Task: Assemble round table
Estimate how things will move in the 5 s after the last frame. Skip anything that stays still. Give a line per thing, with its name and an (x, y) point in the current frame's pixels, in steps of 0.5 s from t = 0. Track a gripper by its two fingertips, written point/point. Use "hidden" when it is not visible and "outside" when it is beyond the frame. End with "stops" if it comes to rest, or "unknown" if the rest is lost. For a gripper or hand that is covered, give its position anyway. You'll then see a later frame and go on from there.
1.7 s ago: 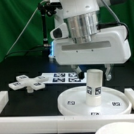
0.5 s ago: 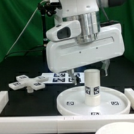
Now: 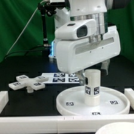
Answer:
gripper: (86, 84)/(102, 76) (89, 85)/(100, 76) (93, 85)/(94, 77) (92, 84)/(91, 78) (92, 84)/(91, 79) (88, 84)/(93, 79) (86, 83)/(98, 79) (86, 82)/(101, 80) (87, 81)/(102, 81) (88, 81)/(101, 82) (91, 80)/(101, 82)

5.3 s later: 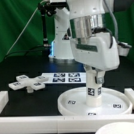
gripper: (92, 79)/(100, 82) (97, 79)/(97, 83) (97, 78)/(98, 84) (94, 79)/(103, 83) (88, 79)/(109, 80) (86, 81)/(111, 79) (86, 82)/(110, 78) (91, 82)/(108, 76) (96, 83)/(105, 75) (95, 84)/(97, 76) (94, 83)/(96, 77)

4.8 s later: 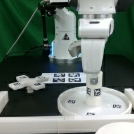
gripper: (95, 83)/(96, 77) (94, 82)/(97, 77) (91, 82)/(100, 78) (89, 81)/(102, 79) (88, 80)/(103, 80) (85, 80)/(106, 81) (73, 71)/(97, 69) (69, 70)/(93, 68) (37, 70)/(60, 68) (32, 71)/(55, 70) (21, 72)/(43, 72)

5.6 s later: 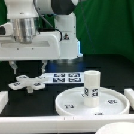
white cross-shaped table base: (29, 83) (29, 83) (29, 83) (29, 83) (29, 83) (29, 83) (45, 76) (61, 68) (76, 61) (90, 56) (92, 58)
gripper: (19, 74)/(39, 74) (19, 75)/(40, 75) (19, 80)/(39, 79) (19, 81)/(39, 80) (20, 82)/(40, 81) (20, 83)/(40, 82) (26, 83)/(39, 82) (56, 67)/(70, 66) (66, 62)/(81, 61) (83, 54)/(100, 53) (84, 55)/(102, 53)

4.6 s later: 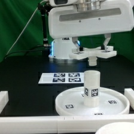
white cross-shaped table base: (93, 54) (92, 58) (92, 61) (93, 62) (93, 63) (92, 65) (91, 68) (90, 68) (90, 68) (91, 68) (94, 68)
gripper: (84, 53)/(101, 51) (84, 56)/(102, 54) (82, 61)/(100, 59) (84, 61)/(101, 60) (81, 60)/(98, 59) (83, 64)/(100, 62) (81, 68)/(98, 66) (81, 68)/(98, 66) (81, 67)/(98, 66) (83, 67)/(98, 67) (89, 66)/(99, 69)

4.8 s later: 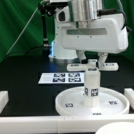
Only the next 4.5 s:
white round tabletop: (92, 104) (95, 104) stops
white cylindrical table leg: (92, 89) (95, 89) stops
white cross-shaped table base: (93, 68) (95, 68) stops
gripper: (86, 66)/(99, 68) (92, 66)/(99, 69) (96, 66)/(95, 70) (98, 65)/(92, 70) (101, 55)/(94, 60) (97, 56)/(101, 60) (93, 57)/(111, 59) (87, 60)/(113, 59) (86, 62)/(112, 59) (88, 64)/(108, 58)

